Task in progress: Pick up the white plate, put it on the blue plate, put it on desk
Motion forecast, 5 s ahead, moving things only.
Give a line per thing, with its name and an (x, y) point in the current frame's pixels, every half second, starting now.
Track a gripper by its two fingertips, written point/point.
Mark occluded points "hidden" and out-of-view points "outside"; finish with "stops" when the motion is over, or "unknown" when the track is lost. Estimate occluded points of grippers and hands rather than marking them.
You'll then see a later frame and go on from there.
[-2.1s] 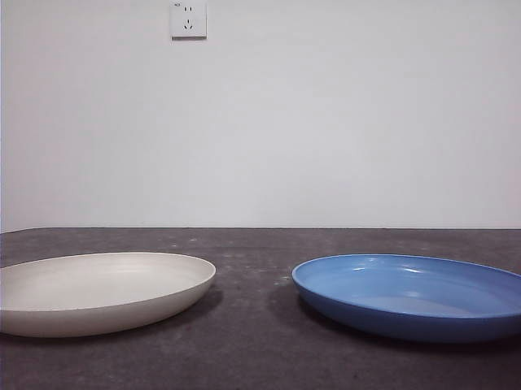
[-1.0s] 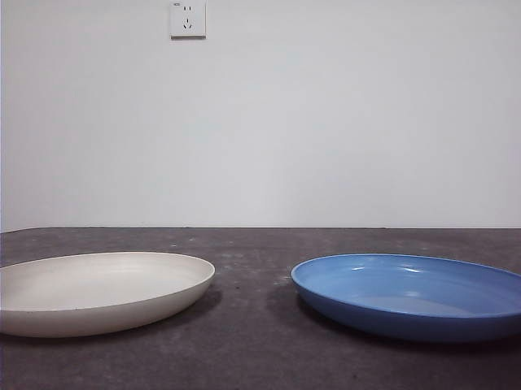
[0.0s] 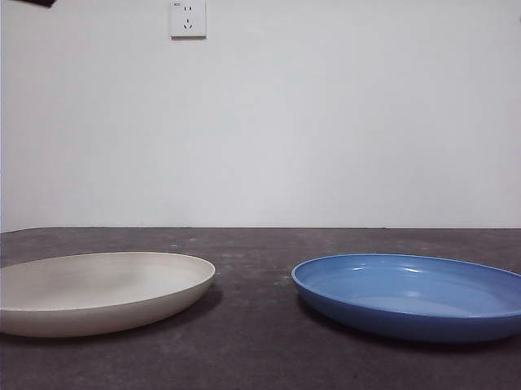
white plate: (94, 294) (94, 294) (94, 294) (94, 294) (94, 294) (94, 294) (94, 294) (94, 294) (94, 294) (98, 292) (109, 268)
left gripper: (55, 0)/(51, 6) outside outside outside (69, 0)/(9, 32) (55, 35)/(0, 88) (48, 160)/(0, 200) (63, 227)/(0, 261) (62, 252)/(0, 282) (34, 277)/(0, 297) (18, 262)/(2, 274)

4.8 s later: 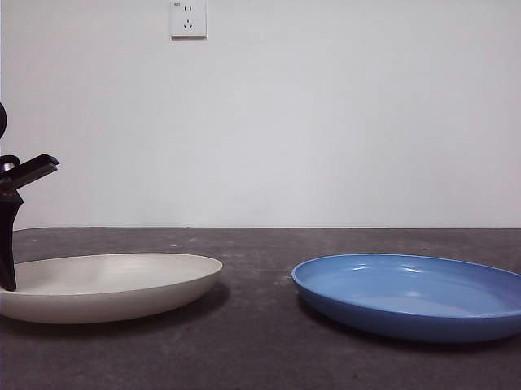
white plate: (104, 288) (118, 244) (223, 163) (329, 141) (404, 210) (420, 262) (421, 279) (421, 278) (414, 283) stops
left gripper: (12, 290)/(0, 302) (26, 229)/(7, 239) (125, 159)/(121, 178) (221, 140)/(225, 163) (291, 198)/(290, 218) (311, 240)/(305, 255) (312, 255)/(304, 266) (318, 258)/(304, 264) (345, 231)/(294, 254) (352, 164)/(281, 199) (346, 78)/(266, 127)

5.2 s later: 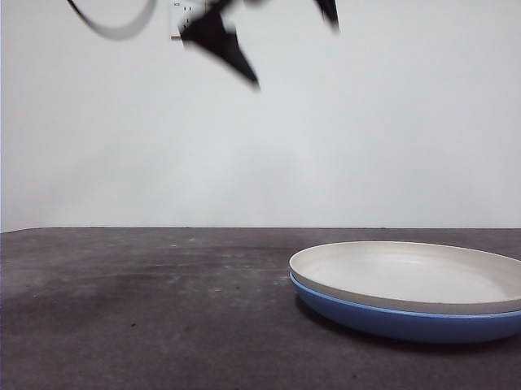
white plate: (414, 283) (414, 283) (414, 283) (414, 283) (414, 283) (414, 283) (414, 283) (414, 283) (414, 283) (408, 281) (397, 275)
blue plate: (417, 297) (417, 297) (417, 297) (417, 297) (417, 297) (417, 297) (417, 297) (417, 297) (417, 297) (412, 297) (403, 290)
right gripper: outside outside outside outside outside (501, 55)/(519, 97) (471, 141)/(519, 182) (465, 214)/(519, 252) (459, 258)/(519, 294) (468, 281)/(518, 304) (480, 283)/(508, 293)

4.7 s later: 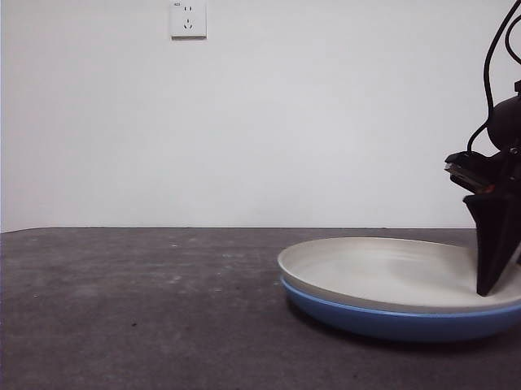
white plate: (403, 280) (393, 272) (370, 258) (297, 227) (250, 234) (262, 257) (263, 270) (262, 271) stops
blue plate: (407, 296) (400, 287) (379, 272) (304, 241) (256, 247) (268, 269) (269, 281) (267, 283) (265, 288) stops
right gripper: (483, 295)/(514, 306) (478, 275)/(504, 285) (459, 253)/(481, 259) (387, 228)/(407, 228) (343, 236)/(360, 241) (353, 259)/(369, 265) (355, 275)/(372, 281) (351, 276)/(371, 282) (343, 272)/(375, 284) (341, 196)/(422, 243) (412, 27)/(498, 75)

